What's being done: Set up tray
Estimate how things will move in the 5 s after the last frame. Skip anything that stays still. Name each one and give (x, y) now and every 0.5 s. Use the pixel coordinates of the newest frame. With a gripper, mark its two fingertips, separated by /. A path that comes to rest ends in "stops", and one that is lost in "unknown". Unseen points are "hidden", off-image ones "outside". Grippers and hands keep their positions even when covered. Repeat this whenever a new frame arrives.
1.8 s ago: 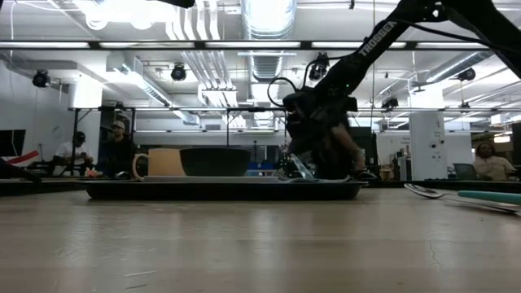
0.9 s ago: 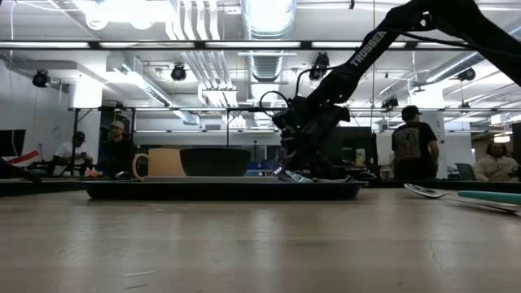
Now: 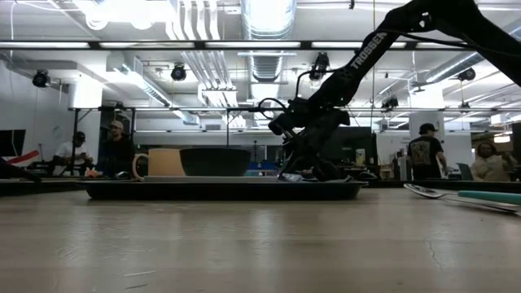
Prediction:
metal fork: (293, 177) (300, 181) stops
robot's left gripper: outside outside outside outside outside (119, 19)/(124, 14) (107, 40)/(110, 36) (101, 53)/(102, 50) (88, 29)/(84, 24) outside (102, 24)/(103, 18)
robot's right gripper: (279, 177)/(279, 177) (284, 181)/(284, 182) (285, 181)/(288, 184) (287, 157)/(295, 164) (375, 145)/(383, 146) (431, 119)/(453, 134) (468, 162)/(504, 177) outside outside outside outside

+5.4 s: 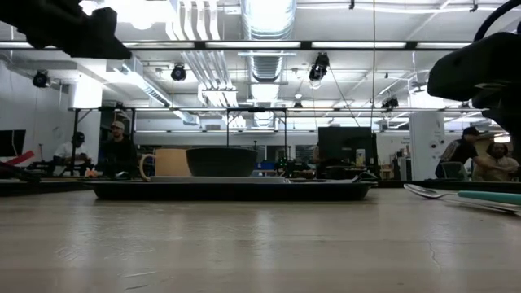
metal knife: (490, 205) (506, 164) (391, 110) (348, 151) (326, 175) (324, 182) stops
robot's right gripper: outside outside (389, 113)/(390, 113) (325, 147)/(326, 147) (315, 179)/(316, 179) (315, 184)/(315, 184) (312, 186)/(317, 187) (294, 169)/(304, 170) (406, 125)/(416, 122) (459, 177)/(478, 175) (473, 208)/(490, 208)

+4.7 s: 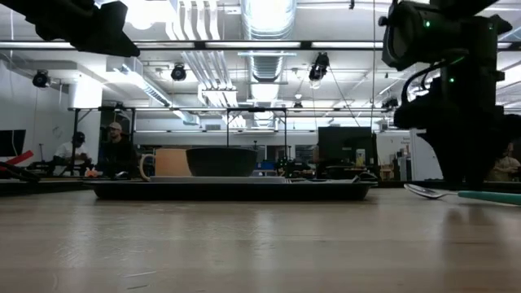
teal-handled spoon: (467, 195) (460, 180) (365, 143) (338, 147) (334, 162) (330, 178) stops
robot's left gripper: (129, 53)/(137, 52) (129, 52)/(137, 51) (129, 52)/(137, 51) (130, 53)/(138, 52) (130, 54)/(138, 54) (130, 54)/(138, 54) (128, 54)/(136, 54) (177, 48)/(178, 46) (146, 36)/(144, 31) (132, 54)/(129, 47) (134, 59)/(131, 53)
robot's right gripper: (454, 191)/(472, 191) (483, 207)/(487, 207) (353, 133)/(356, 134) (312, 172)/(314, 172) (324, 182)/(327, 183) (319, 184)/(331, 184) (296, 133)/(305, 132) (302, 40)/(301, 51) outside/(341, 3) (371, 10)/(361, 20) (415, 15)/(404, 26)

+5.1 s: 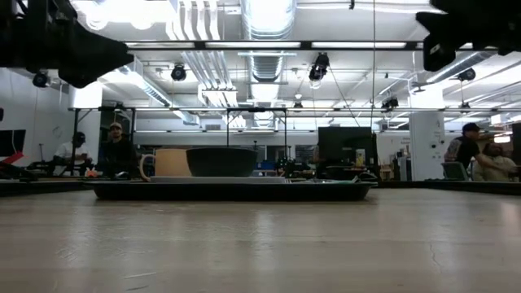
robot's left gripper: (134, 62)/(131, 56) (121, 55)/(112, 46) (115, 49)/(103, 40) (120, 69)/(111, 62) (121, 34)/(111, 26) (122, 57)/(112, 50) (128, 71)/(121, 65) (138, 100)/(135, 96) (137, 125)/(134, 122) (135, 141)/(131, 139) (134, 145)/(130, 143)
robot's right gripper: (426, 5)/(413, 17) (449, 15)/(434, 27) (440, 36)/(428, 46) (430, 61)/(421, 68) (427, 62)/(420, 68) (427, 62)/(419, 69) (422, 79)/(416, 83) (410, 130)/(407, 132) (414, 154)/(411, 153) stops

